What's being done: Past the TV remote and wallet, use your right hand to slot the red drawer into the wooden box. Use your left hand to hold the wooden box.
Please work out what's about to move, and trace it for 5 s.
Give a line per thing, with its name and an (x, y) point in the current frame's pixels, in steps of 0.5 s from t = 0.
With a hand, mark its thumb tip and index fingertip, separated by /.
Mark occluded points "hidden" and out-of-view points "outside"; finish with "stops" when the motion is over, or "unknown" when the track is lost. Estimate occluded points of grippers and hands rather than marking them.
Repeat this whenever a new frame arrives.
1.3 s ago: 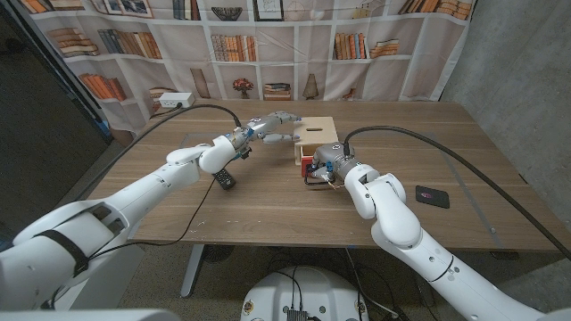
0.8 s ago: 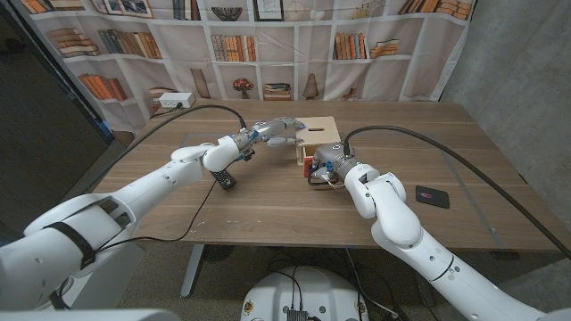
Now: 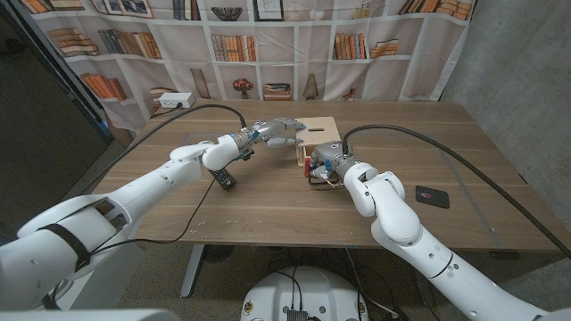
left robot hand: (303, 141)/(306, 127) (303, 141)/(306, 127) (303, 141)/(306, 127) (303, 141)/(306, 127) (303, 142)/(306, 128) (303, 141)/(306, 127) (303, 141)/(306, 127) (302, 141)/(305, 126) (300, 137)/(302, 121) (298, 128)/(299, 112) (291, 118)/(287, 103)
right robot hand: (311, 173)/(311, 166) (311, 171)/(310, 163) (311, 170)/(309, 160) (312, 169)/(308, 158) (313, 168)/(310, 157) (314, 167)/(311, 156) (315, 165)/(311, 154) (315, 164)/(311, 152) (314, 163)/(311, 151) (316, 160)/(315, 146) (323, 152)/(324, 138)

